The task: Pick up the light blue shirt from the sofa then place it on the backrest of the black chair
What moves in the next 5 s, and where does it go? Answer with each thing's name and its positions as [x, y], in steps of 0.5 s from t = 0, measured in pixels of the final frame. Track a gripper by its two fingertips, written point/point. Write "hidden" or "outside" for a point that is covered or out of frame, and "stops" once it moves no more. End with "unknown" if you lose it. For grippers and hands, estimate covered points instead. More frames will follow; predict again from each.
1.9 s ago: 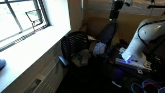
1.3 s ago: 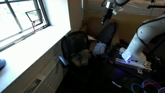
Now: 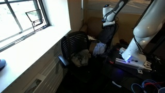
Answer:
light blue shirt: [100, 50] [100, 50] [100, 50] [100, 50] [100, 50] [100, 50] [100, 50] [99, 49] [97, 45] [95, 37] [99, 42]
gripper: [110, 29]/[104, 30] [108, 30]/[103, 31] [108, 37]/[104, 39] [106, 38]/[101, 40] [103, 42]/[99, 42] [106, 46]/[102, 47] [103, 46]/[100, 45] [102, 46]/[101, 46] [99, 39]/[98, 39] [98, 32]/[98, 32] [101, 35]/[100, 35]

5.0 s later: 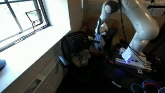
light blue shirt: [99, 42] [89, 35] [88, 33] [80, 30] [66, 28] [74, 28] [84, 22] [83, 22] [85, 35] [81, 36] [79, 35]
gripper: [101, 35]/[100, 35] [92, 29]/[91, 28] [91, 27]/[91, 27] [83, 18]/[83, 18] [69, 21]/[68, 20] [79, 21]/[79, 21] [85, 12]/[84, 11] [84, 11]/[83, 11] [86, 28]/[85, 28] [80, 27]/[79, 27] [77, 18]/[76, 17]

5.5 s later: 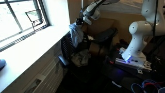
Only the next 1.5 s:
gripper: [76, 25]/[75, 25] [77, 27]/[75, 26] [82, 25]/[78, 24] [85, 21]/[81, 22]

